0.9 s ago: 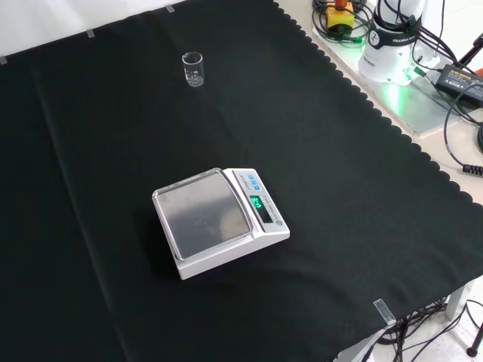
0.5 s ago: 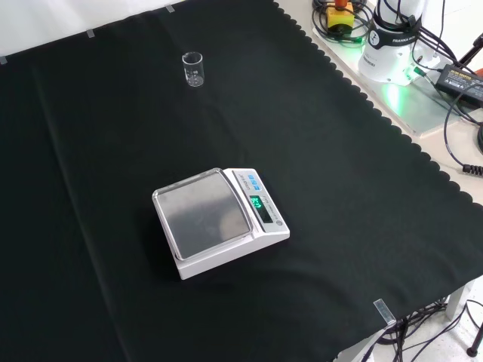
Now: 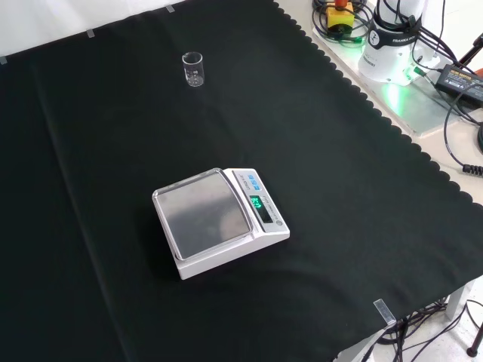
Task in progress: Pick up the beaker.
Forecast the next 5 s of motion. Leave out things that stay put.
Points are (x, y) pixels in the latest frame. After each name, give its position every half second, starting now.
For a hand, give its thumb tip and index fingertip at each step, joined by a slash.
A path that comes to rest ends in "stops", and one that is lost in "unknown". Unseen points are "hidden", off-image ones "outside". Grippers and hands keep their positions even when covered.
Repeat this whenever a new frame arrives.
small clear glass beaker: (193, 69) (193, 69) (193, 69) (193, 69) (193, 69) (193, 69) (194, 69) (201, 70) (211, 70) (219, 65) (222, 54)
white and silver robot hand: outside outside outside outside outside outside (163, 28)/(199, 38) (169, 56)/(204, 64) (183, 69)/(214, 76) (197, 65)/(221, 77) (201, 55)/(223, 70)

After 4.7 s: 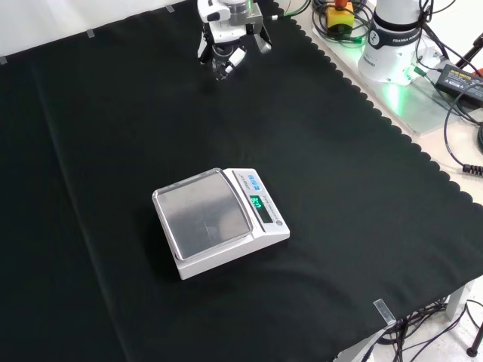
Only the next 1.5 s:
small clear glass beaker: (222, 62) (222, 48) (221, 35) (221, 24)
white and silver robot hand: (202, 62)/(223, 77) (201, 50)/(223, 65) (200, 39)/(224, 53) (198, 29)/(225, 43)

